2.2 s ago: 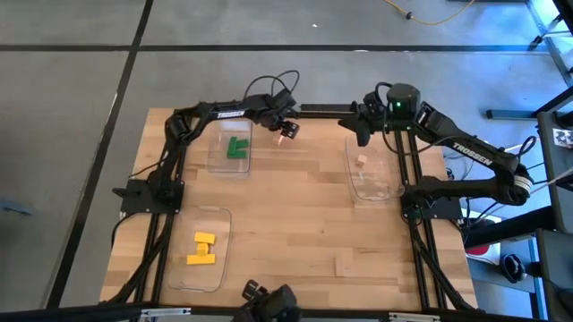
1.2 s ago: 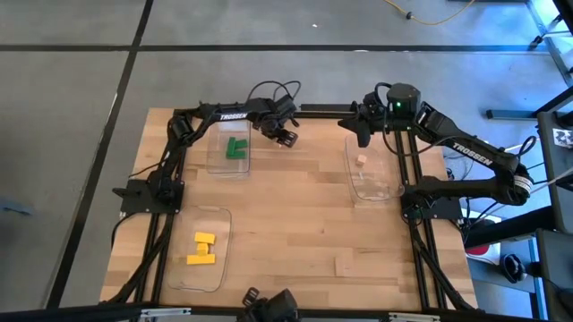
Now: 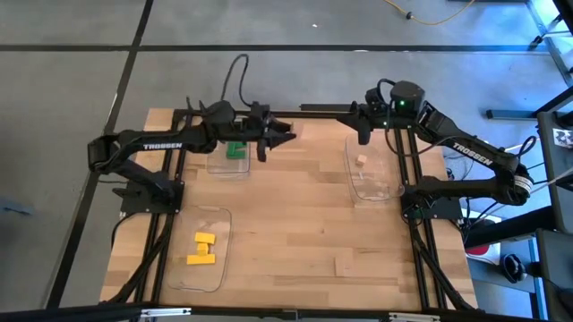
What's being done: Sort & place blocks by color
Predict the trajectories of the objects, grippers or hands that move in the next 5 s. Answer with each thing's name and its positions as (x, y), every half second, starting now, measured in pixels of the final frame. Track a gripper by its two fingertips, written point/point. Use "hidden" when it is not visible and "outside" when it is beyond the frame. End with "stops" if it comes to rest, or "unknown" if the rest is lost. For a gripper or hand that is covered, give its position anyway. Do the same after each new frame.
plain wooden block: (296, 130) (296, 132) (297, 135) (299, 137) (312, 138) (327, 138) hidden hidden hidden hidden hidden
robot's left gripper: (296, 130)/(296, 135) (295, 132)/(294, 137) (296, 138)/(295, 143) (298, 140)/(298, 146) (298, 141)/(298, 147) (285, 134)/(285, 144) (269, 120)/(268, 132) (270, 123)/(269, 136) (248, 121)/(245, 133) (245, 131)/(240, 143) (245, 129)/(240, 141)
robot's right gripper: (337, 118)/(337, 118) (335, 119)/(336, 116) (307, 134)/(306, 123) (300, 146)/(298, 133) (298, 144)/(297, 138) (314, 138)/(313, 132) (341, 148)/(344, 142) (356, 153)/(359, 148) (371, 164)/(375, 161) (373, 173)/(379, 171) (368, 174)/(374, 172)

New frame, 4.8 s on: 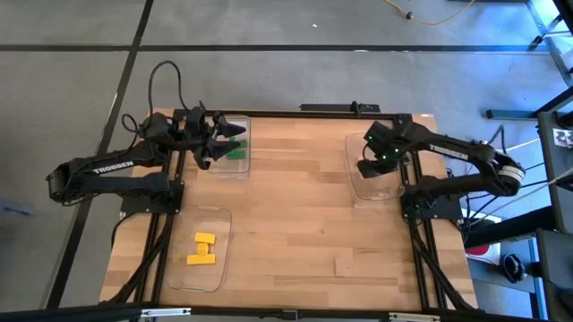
robot's left gripper: (245, 130)/(240, 142) (245, 125)/(241, 137) (245, 124)/(241, 135) (245, 125)/(241, 135) (247, 127)/(244, 138) (249, 133)/(246, 146) (249, 148)/(251, 161) (245, 140)/(248, 155) (248, 156)/(246, 171) stops
robot's right gripper: (371, 177)/(377, 175) (363, 171)/(370, 170) (361, 173)/(371, 171) (346, 159)/(355, 154) (335, 132)/(332, 123) (331, 141)/(328, 130) (326, 172)/(324, 161) (336, 235)/(346, 227) (326, 262)/(342, 261) (324, 263)/(339, 263) (334, 259)/(351, 259)

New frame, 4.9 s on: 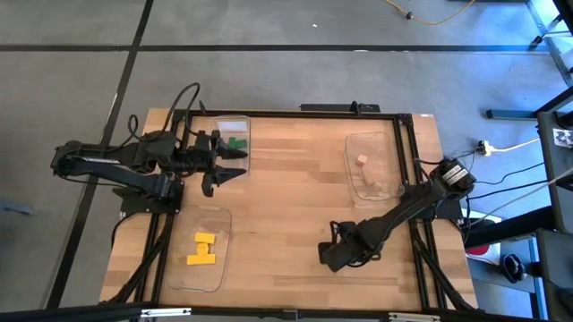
plain wooden block: (344, 267) hidden hidden hidden (327, 217) (313, 172) (313, 162) (313, 162) hidden hidden hidden
robot's left gripper: (248, 156)/(246, 170) (248, 156)/(246, 170) (248, 156)/(247, 170) (248, 158)/(246, 173) (248, 159)/(246, 173) (250, 139)/(251, 152) (262, 139)/(261, 152) stops
robot's right gripper: (335, 260)/(351, 259) (328, 262)/(344, 263) (331, 264)/(344, 263) (333, 258)/(339, 255) (320, 217)/(322, 214) (309, 169)/(308, 162) (310, 166)/(309, 159) (310, 166)/(309, 159) (352, 157)/(356, 152) (377, 165)/(383, 163) (370, 171)/(377, 169)

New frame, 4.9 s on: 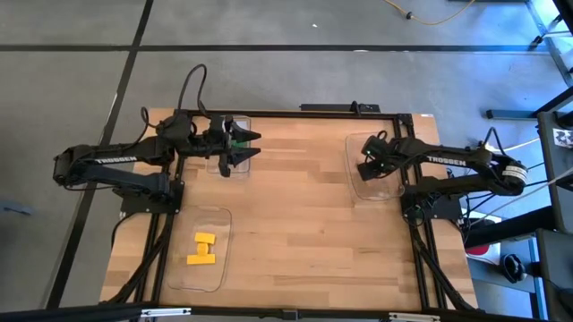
robot's left gripper: (261, 136)/(261, 149) (261, 136)/(261, 149) (261, 136)/(261, 149) (261, 137)/(261, 150) (261, 138)/(260, 151) (262, 140)/(261, 152) (250, 159)/(250, 159) (235, 162)/(235, 162) (230, 170)/(230, 170) (221, 174)/(221, 174) (228, 189)/(228, 189)
robot's right gripper: (374, 170)/(380, 167) (369, 173)/(375, 171) (364, 177)/(377, 174) (346, 159)/(356, 151) (341, 154)/(339, 138) stops

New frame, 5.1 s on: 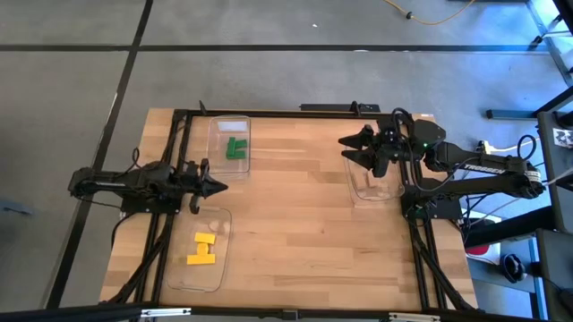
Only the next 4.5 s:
robot's right gripper: (342, 153)/(339, 141) (348, 171)/(346, 166) (370, 189)/(370, 189) (367, 192)/(367, 192) (362, 198)/(362, 198) stops

